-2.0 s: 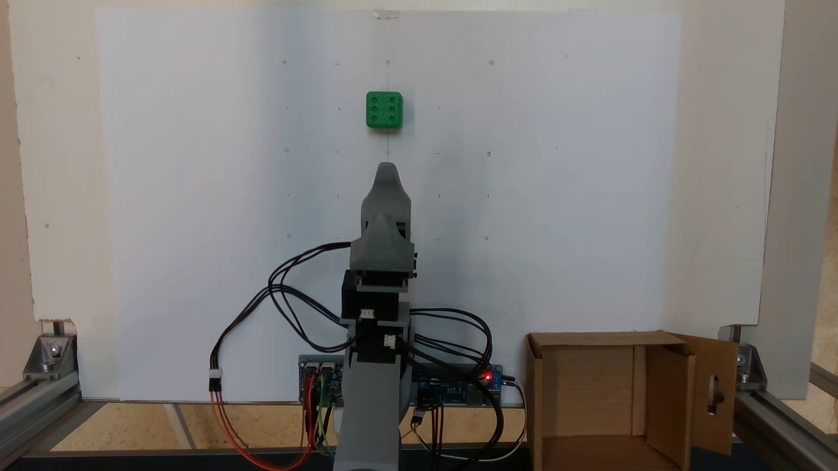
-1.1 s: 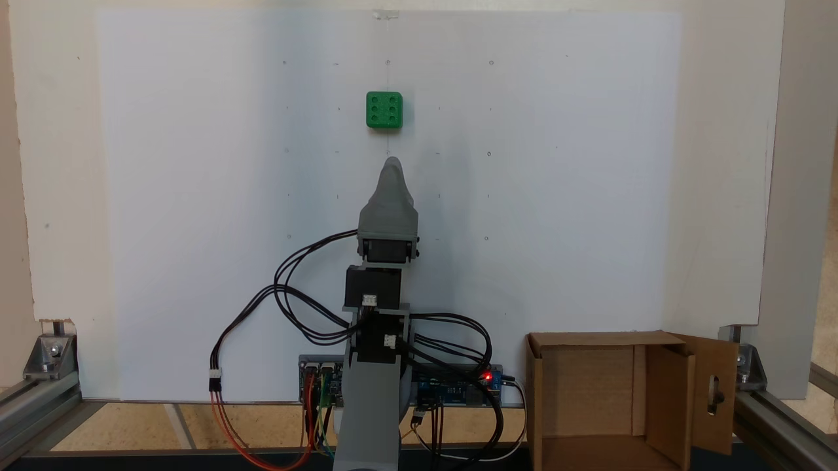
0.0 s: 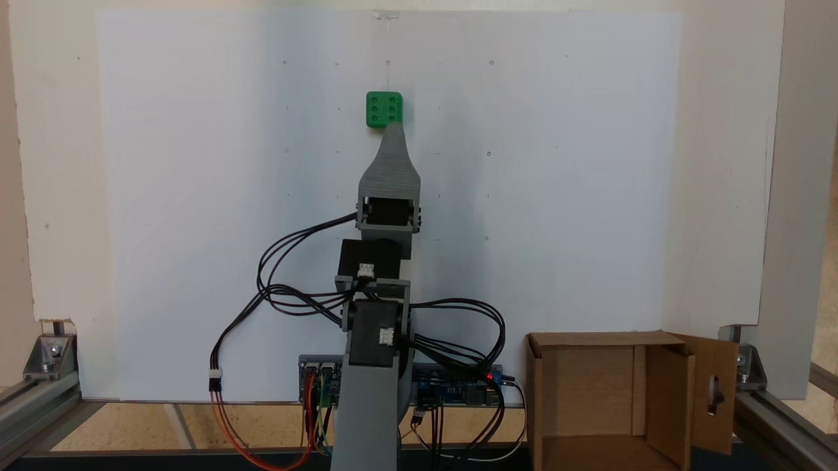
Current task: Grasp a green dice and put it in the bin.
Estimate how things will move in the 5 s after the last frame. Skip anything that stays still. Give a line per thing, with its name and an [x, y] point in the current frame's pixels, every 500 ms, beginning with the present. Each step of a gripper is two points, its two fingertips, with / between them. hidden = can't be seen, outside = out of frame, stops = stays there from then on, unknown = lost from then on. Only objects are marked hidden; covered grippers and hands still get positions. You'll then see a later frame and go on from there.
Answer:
gripper: [391, 116]/[391, 146] [365, 146]/[369, 194] [374, 126]/[371, 186] [378, 72]/[371, 134] [379, 51]/[372, 111] [380, 49]/[373, 109] [382, 57]/[375, 114] [384, 59]/[377, 114] [384, 57]/[378, 113] stops

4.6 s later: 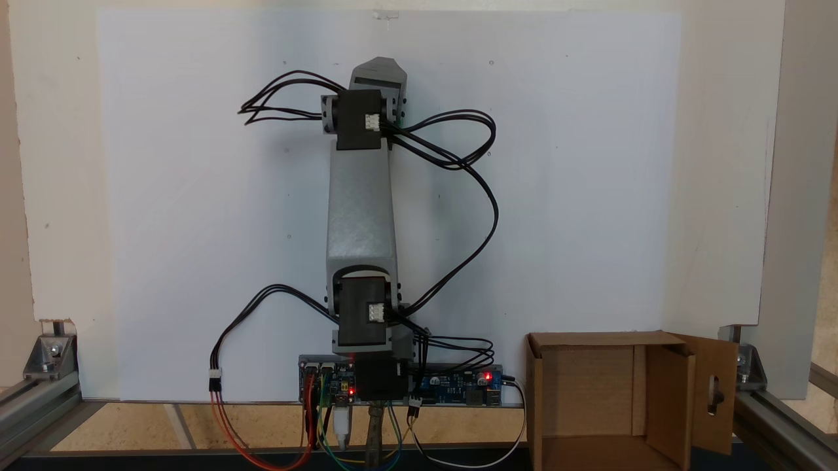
green dice: hidden hidden hidden hidden hidden [567, 235] [588, 348] [600, 418] [597, 411] [593, 404] [592, 402]
gripper: [385, 53]/[378, 106] [386, 54]/[380, 107] [392, 56]/[384, 108] [389, 84]/[385, 109] [378, 76]/[375, 105] [508, 137]/[489, 162] [670, 384]/[634, 382] [657, 424]/[627, 420] [736, 448]/[665, 432] [707, 174]/[636, 197] [399, 73]/[398, 114]

